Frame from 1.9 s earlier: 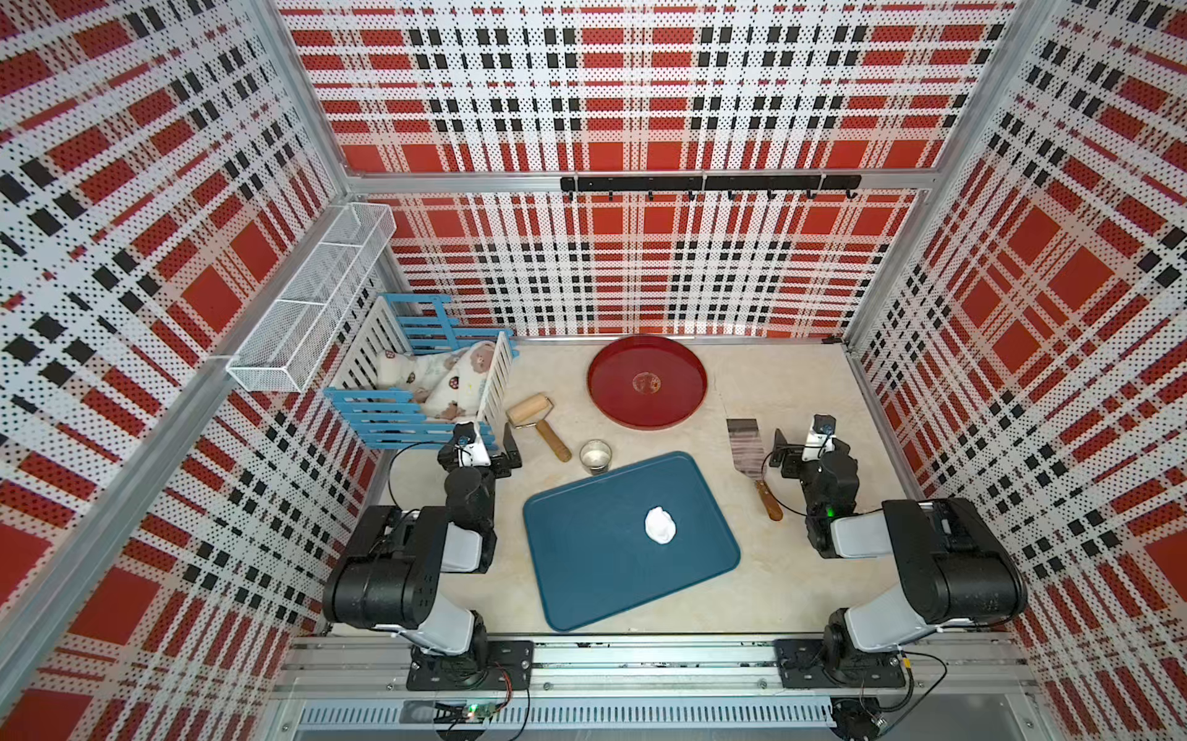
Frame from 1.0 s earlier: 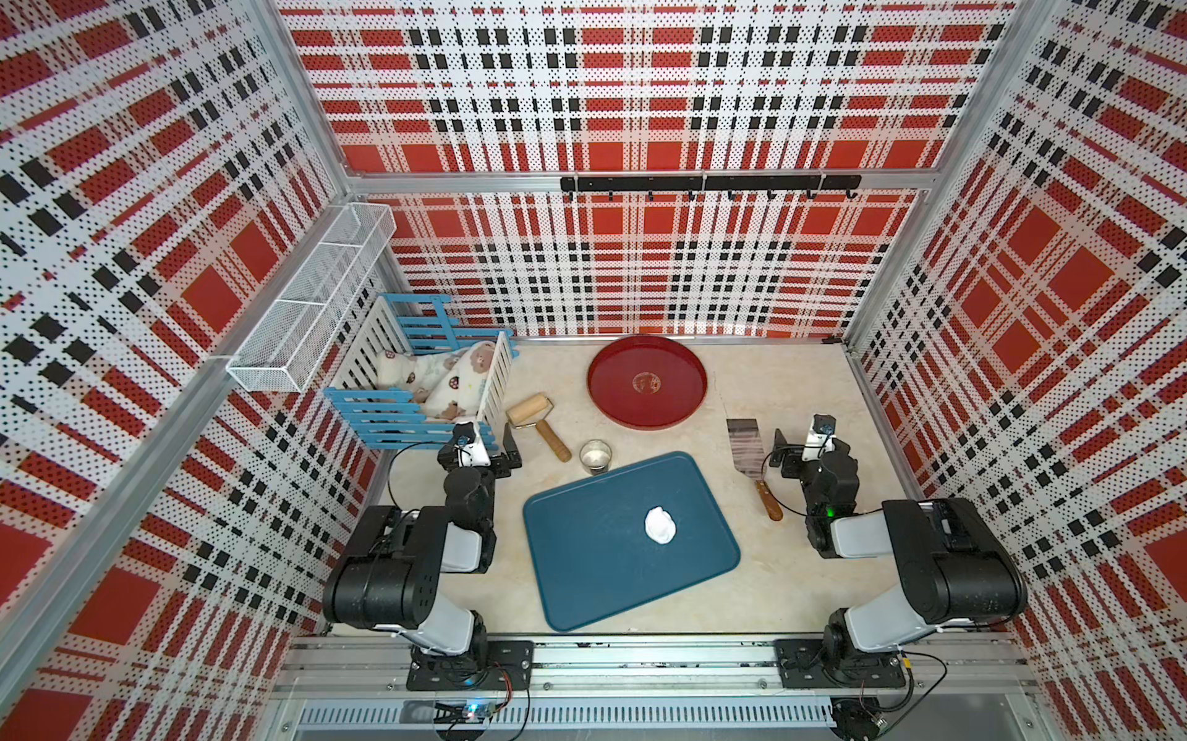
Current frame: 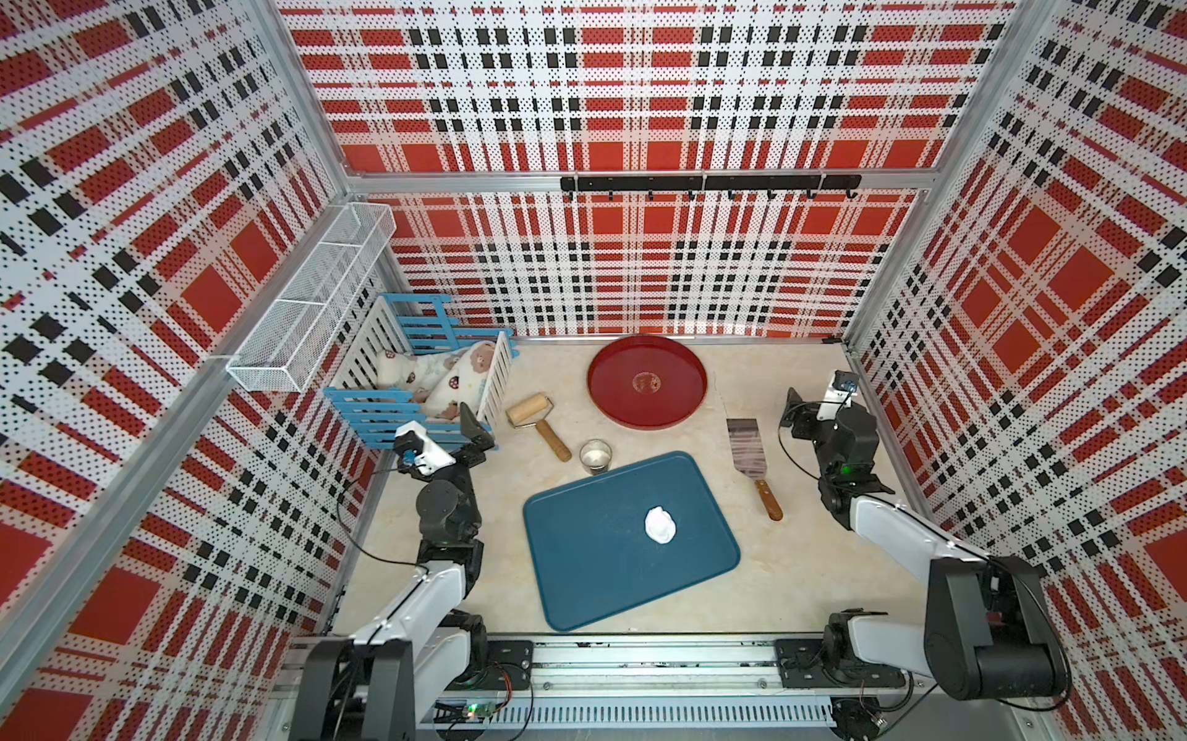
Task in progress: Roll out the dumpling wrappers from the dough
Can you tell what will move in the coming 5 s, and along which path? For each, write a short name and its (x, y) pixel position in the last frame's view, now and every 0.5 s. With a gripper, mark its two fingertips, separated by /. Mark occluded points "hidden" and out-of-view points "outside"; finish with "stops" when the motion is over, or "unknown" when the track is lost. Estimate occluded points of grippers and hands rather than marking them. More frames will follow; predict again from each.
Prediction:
wooden dough roller: (538, 421) (538, 421) (538, 421) (538, 421) (538, 421) (538, 421) (538, 421) (538, 421) (538, 421) (551, 424) (569, 437)
robot's left gripper: (417, 428)/(464, 406) (456, 426)/(494, 405) (471, 458)/(508, 440) (456, 463)/(493, 441) (450, 469)/(486, 444) stops
robot's right gripper: (793, 390)/(838, 397) (773, 374)/(811, 382) (664, 383)/(694, 378) (586, 417)/(610, 406) (551, 435)/(572, 424) (551, 447)/(568, 438) (548, 453)/(562, 445) (548, 451)/(561, 444) (551, 451)/(561, 444) (566, 448)/(576, 441) (584, 442)/(595, 434)

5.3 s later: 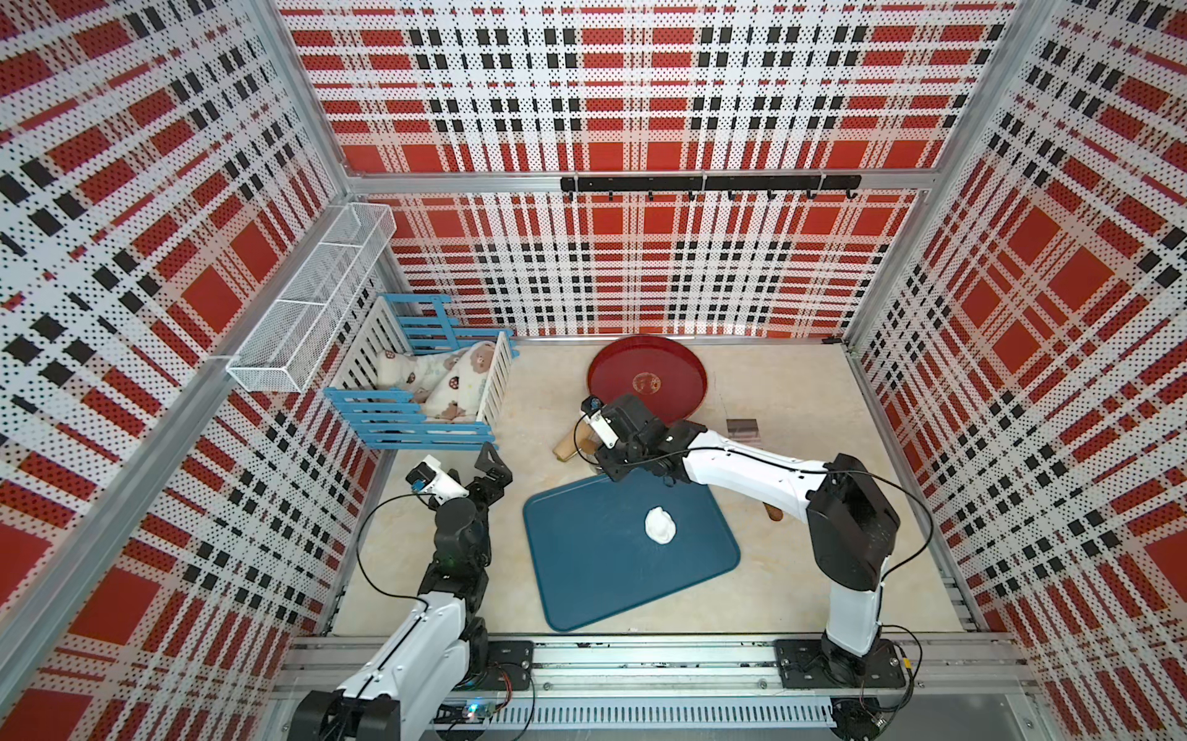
wooden dough roller: (582, 454) (603, 475) (606, 478) (604, 480) (601, 480) (602, 479) (608, 472) (605, 453) (609, 474) stops
robot's left gripper: (453, 471)/(488, 445) (461, 467)/(496, 442) (462, 467)/(498, 443) (462, 466)/(498, 443) (462, 466)/(499, 443) (463, 466)/(499, 443) (476, 448)/(514, 430) (520, 423)/(554, 416) (577, 422)/(614, 423) (584, 453)/(616, 454) (603, 468)/(618, 470)
robot's right gripper: (598, 455)/(608, 446) (618, 475)/(627, 466) (628, 496)/(633, 491) (614, 498)/(624, 489) (609, 498)/(621, 488) (614, 497)/(623, 490) (623, 486)/(632, 478) (627, 482)/(634, 471) (637, 502)/(641, 488) stops

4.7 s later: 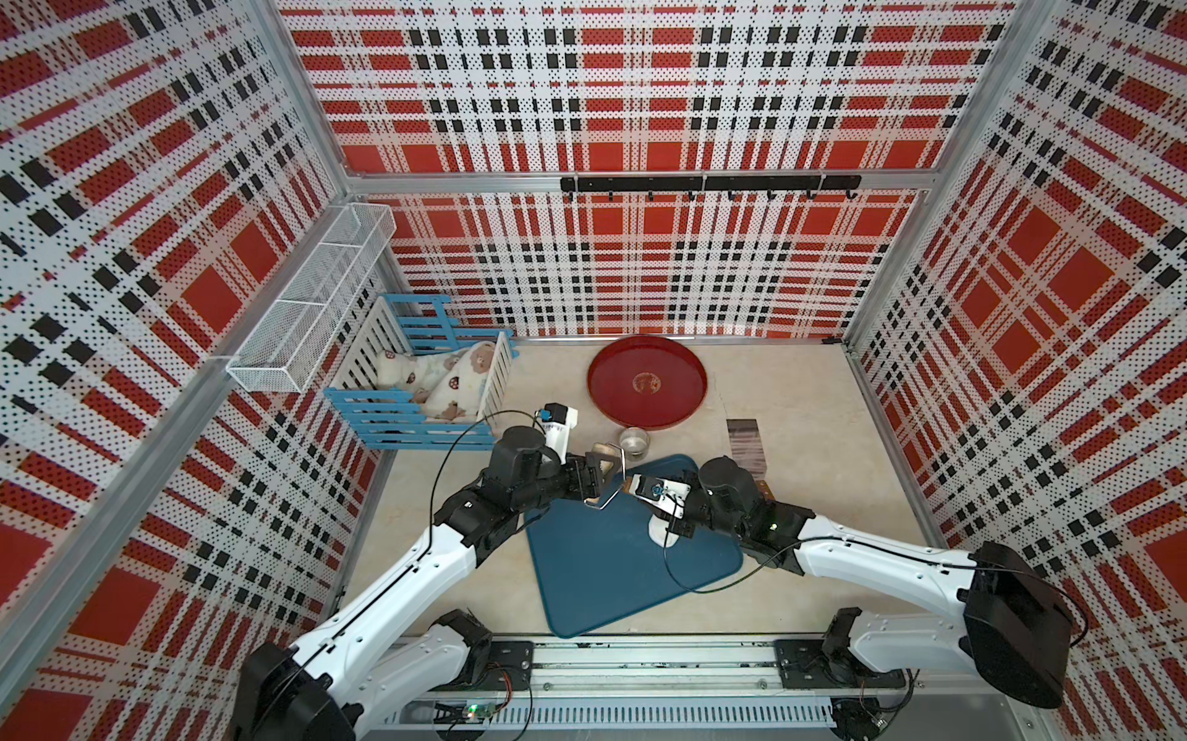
wooden dough roller: (614, 474) (615, 473) (612, 467) (616, 445) (632, 435) (643, 435) (637, 421) (638, 417) (641, 418) (645, 421) (649, 424)
robot's left gripper: (592, 462)/(620, 464) (603, 468)/(619, 470) (602, 466)/(618, 467) (601, 437)/(617, 438) (620, 423)/(635, 428) (644, 433)/(659, 442) (634, 414)/(650, 421) (632, 407)/(649, 415) (641, 412)/(657, 421) stops
robot's right gripper: (639, 499)/(644, 485) (641, 499)/(645, 485) (637, 492)/(653, 457) (662, 445)/(690, 429) (652, 451)/(671, 438) (648, 454)/(661, 441) (650, 441)/(661, 437) (641, 438)/(646, 440) (632, 432)/(636, 434) stops

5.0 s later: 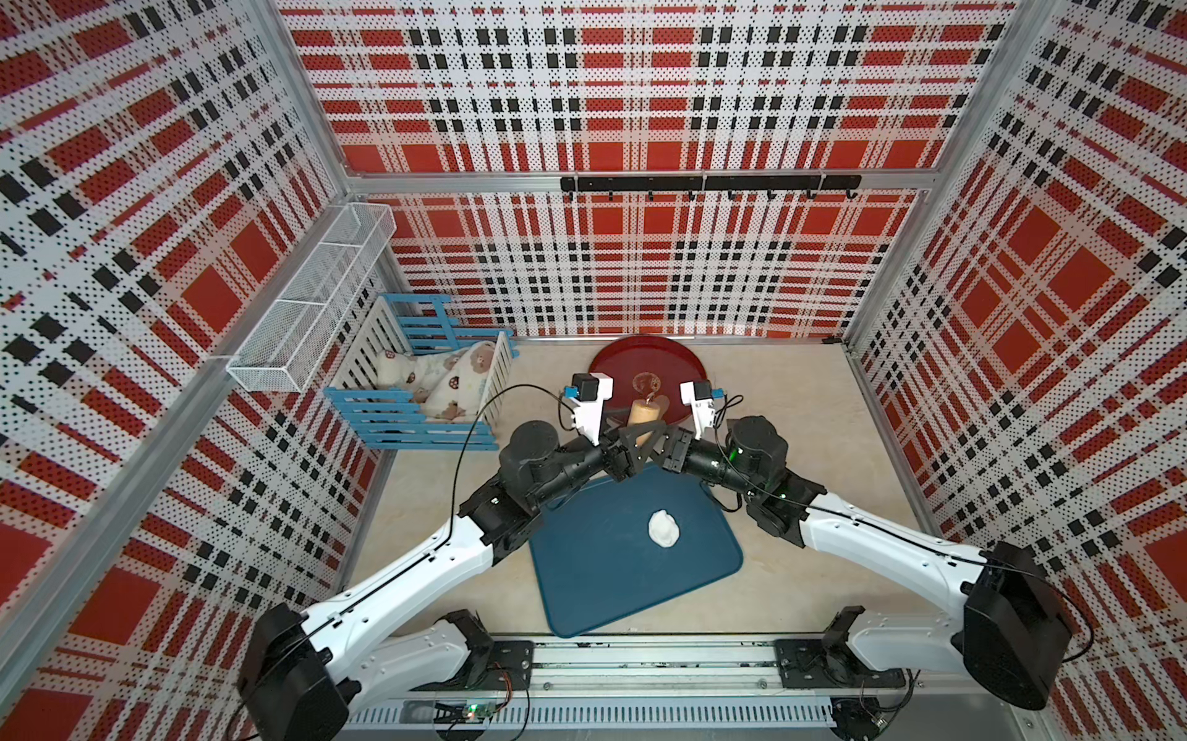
wooden dough roller: (649, 424) (664, 433) (679, 439) (680, 443) (681, 445) (681, 445) (681, 446) (676, 446) (655, 456) (658, 465) (672, 479)
robot's left gripper: (641, 411)/(664, 425) (597, 395)/(636, 409) (637, 417)/(663, 428) (655, 435)/(670, 442) (661, 433)/(669, 437) (663, 434)/(668, 436) (668, 433)/(672, 435) (668, 433)/(670, 434) (637, 447)/(639, 448) (635, 458)/(637, 460) (646, 470)/(647, 473)
robot's right gripper: (633, 433)/(634, 433) (662, 436)/(664, 435) (676, 442)/(678, 441) (677, 446)/(680, 444) (677, 447)/(680, 446) (677, 448)/(680, 447) (678, 450)/(680, 449) (680, 450)/(688, 445) (689, 444)/(723, 428) (696, 445)/(720, 428) (692, 449)/(706, 430)

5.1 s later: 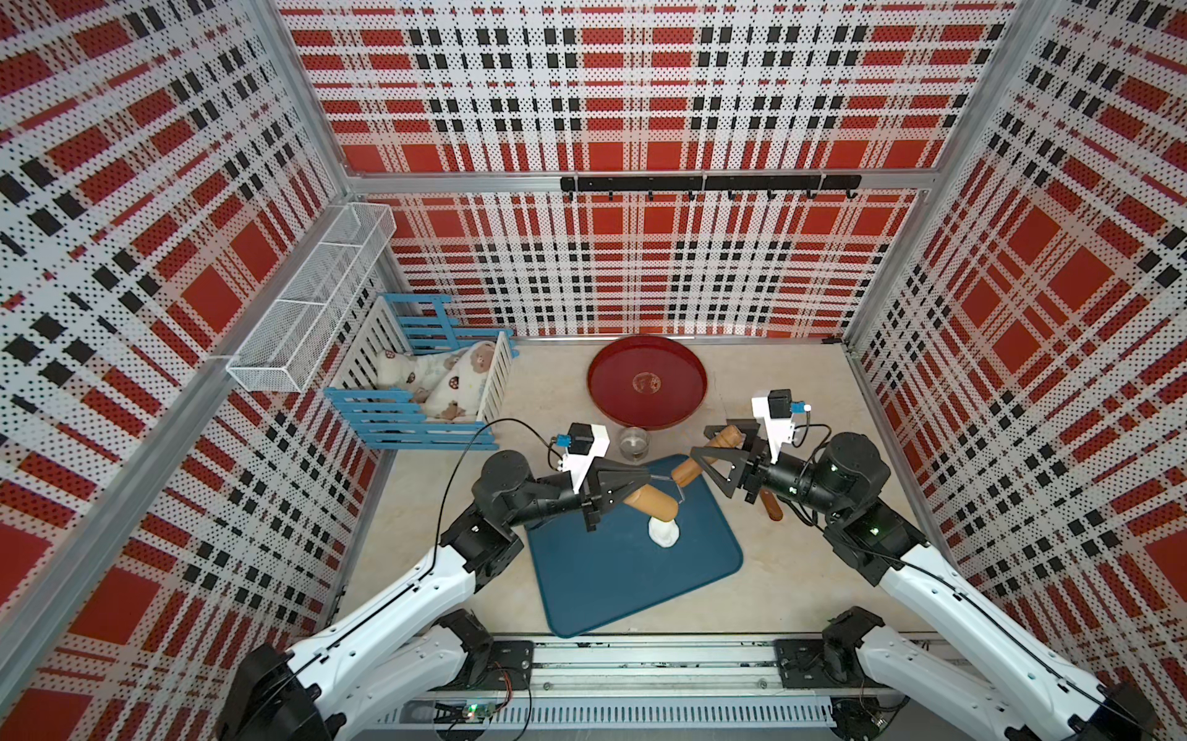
robot's left gripper: (647, 472)/(649, 475) (653, 475)/(654, 478) (651, 474)/(652, 477) (656, 471)/(655, 474) (602, 402)/(623, 421) (620, 412)/(660, 437) (646, 429)/(687, 461) (667, 429)/(698, 454) (678, 443)/(692, 456) stops
robot's right gripper: (693, 451)/(705, 431) (703, 456)/(708, 441) (708, 467)/(711, 448) (712, 466)/(714, 452) (686, 439)/(695, 435) (680, 439)/(690, 440) (681, 431)/(691, 432) (684, 428)/(694, 430) (684, 428)/(694, 430) (687, 429)/(706, 431) (694, 442)/(712, 438)

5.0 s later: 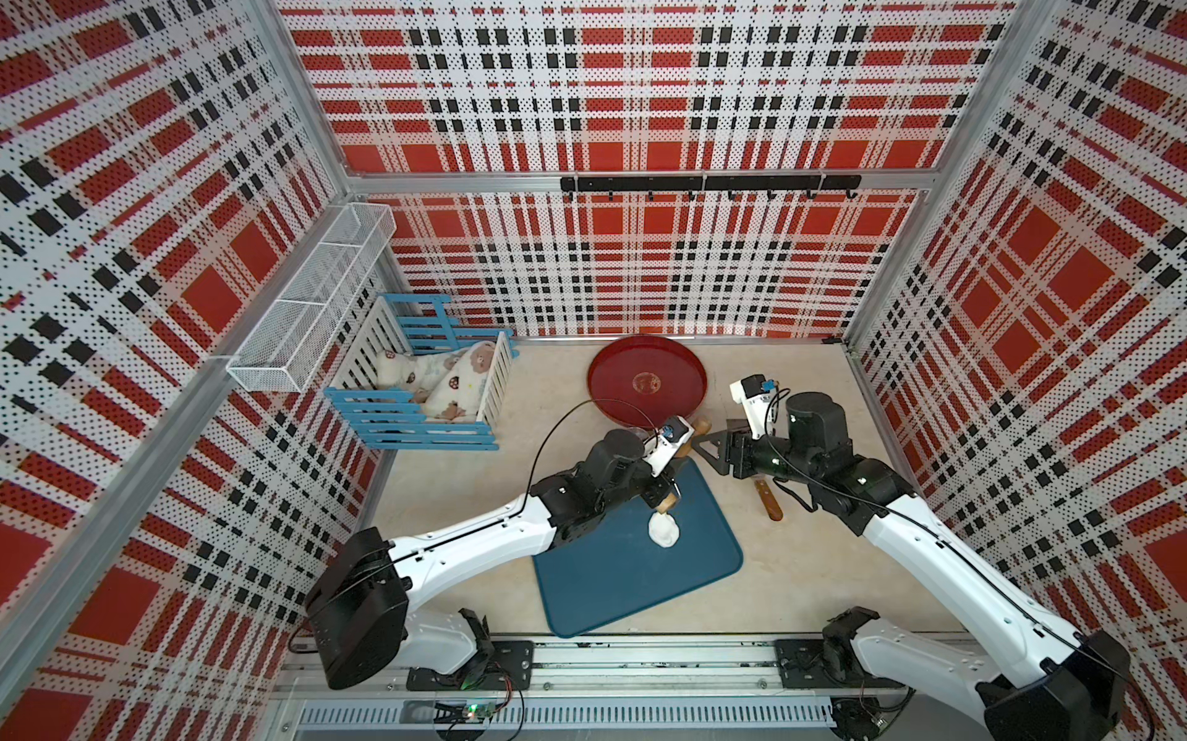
wooden dough roller: (675, 472) (679, 478) (681, 480) (681, 480) (681, 480) (688, 476) (695, 473) stops
robot's left gripper: (675, 449)/(685, 461) (687, 462)/(696, 476) (685, 463)/(694, 476) (683, 462)/(693, 475) (683, 461)/(693, 475) (671, 447)/(697, 478) (595, 452)/(643, 466) (542, 514)/(586, 499) (525, 540)/(553, 524) (520, 536)/(539, 525) (526, 533)/(535, 528)

